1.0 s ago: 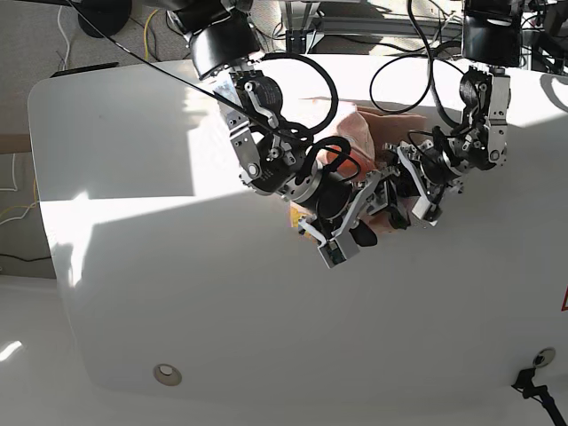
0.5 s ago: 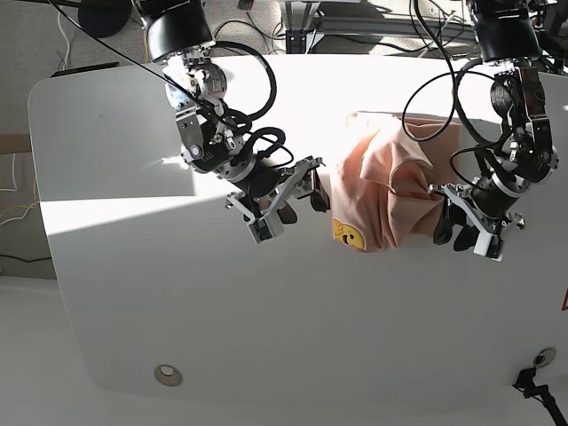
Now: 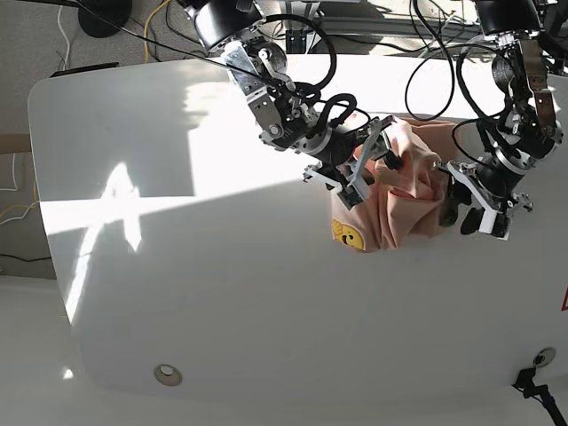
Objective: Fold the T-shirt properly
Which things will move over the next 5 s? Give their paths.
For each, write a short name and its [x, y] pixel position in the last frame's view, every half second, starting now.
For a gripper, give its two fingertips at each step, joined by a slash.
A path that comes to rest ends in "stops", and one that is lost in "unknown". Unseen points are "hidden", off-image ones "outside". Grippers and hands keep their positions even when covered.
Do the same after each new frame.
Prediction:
peach T-shirt with yellow print: [392, 179] [392, 179] [392, 179] [391, 177] [391, 175] [391, 176] [391, 177] [375, 175] [333, 170] [315, 167] [318, 170]
robot's left gripper: [459, 231]/[442, 225] [459, 229]/[441, 222] [424, 193]/[408, 185] [389, 202]/[374, 192] [444, 234]/[428, 227] [437, 217]/[420, 209] [420, 155]/[403, 147] [434, 179]/[418, 171] [420, 234]/[405, 226] [385, 164]/[369, 153] [346, 172]/[332, 161]
robot's right gripper: [391, 171]/[368, 183] [409, 220]/[386, 235] [368, 201]/[365, 202] [341, 173]/[340, 174] [340, 173]/[339, 174] [339, 177]/[338, 177] [368, 244]/[367, 244] [329, 225]/[326, 225] [257, 189]/[255, 189] [268, 236]/[265, 236] [264, 213]/[261, 214]

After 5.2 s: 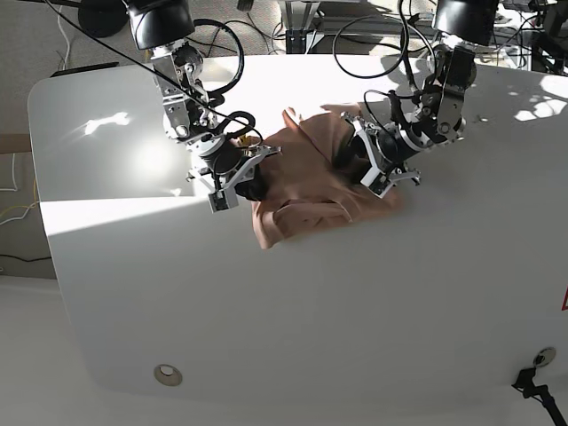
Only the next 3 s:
robot's left gripper: [359, 186]/[345, 176] [383, 195]/[369, 185] [435, 236]/[427, 233] [442, 146]/[434, 144] [454, 39]/[446, 38] [418, 10]/[412, 9] [413, 9]/[407, 9]
robot's right gripper: [261, 198]/[258, 199] [257, 200]/[254, 201] [221, 229]/[218, 229] [169, 140]/[166, 140] [177, 27]/[174, 27] outside outside

